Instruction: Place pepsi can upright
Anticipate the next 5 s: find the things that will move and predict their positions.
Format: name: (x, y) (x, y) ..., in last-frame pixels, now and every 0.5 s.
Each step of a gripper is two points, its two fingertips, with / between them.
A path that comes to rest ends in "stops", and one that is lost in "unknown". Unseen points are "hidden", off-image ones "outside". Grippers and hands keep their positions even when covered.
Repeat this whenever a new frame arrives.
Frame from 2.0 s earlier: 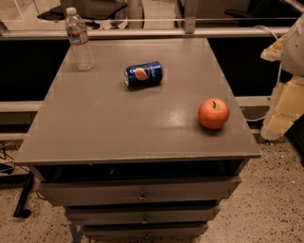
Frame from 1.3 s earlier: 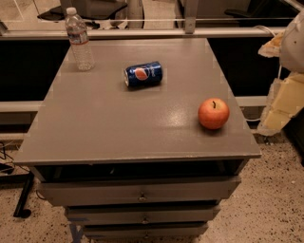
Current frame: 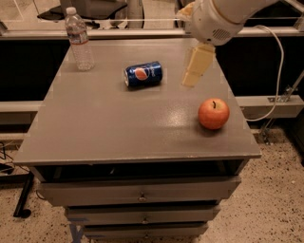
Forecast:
blue Pepsi can: (143, 75) (143, 75) (143, 75) (143, 75) (143, 75) (143, 75) (143, 75) (142, 72) (137, 65) (128, 57) (118, 48)
robot gripper with yellow fingers: (186, 86)/(177, 16) (164, 84)/(157, 16) (143, 84)/(138, 28) (136, 87)/(135, 40) (136, 90)/(137, 50) (138, 90)/(138, 57) (138, 88)/(138, 64) (136, 81)/(136, 65) (130, 73)/(129, 56) (122, 63)/(120, 44) (113, 53)/(111, 31)

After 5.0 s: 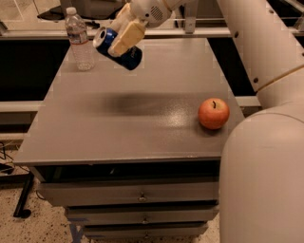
blue Pepsi can: (118, 48) (114, 51) (121, 54) (131, 57) (140, 59) (149, 62) (157, 65) (161, 67) (164, 68) (166, 67) (169, 66)
robot gripper with yellow fingers: (113, 53)/(111, 31) (110, 53)/(109, 32) (118, 55)/(117, 35) (129, 57)/(128, 39) (139, 58)/(138, 41) (149, 60)/(148, 45) (158, 63)/(158, 49) (162, 66)/(162, 51) (165, 70)/(165, 50) (168, 74)/(168, 48) (171, 78)/(171, 46)

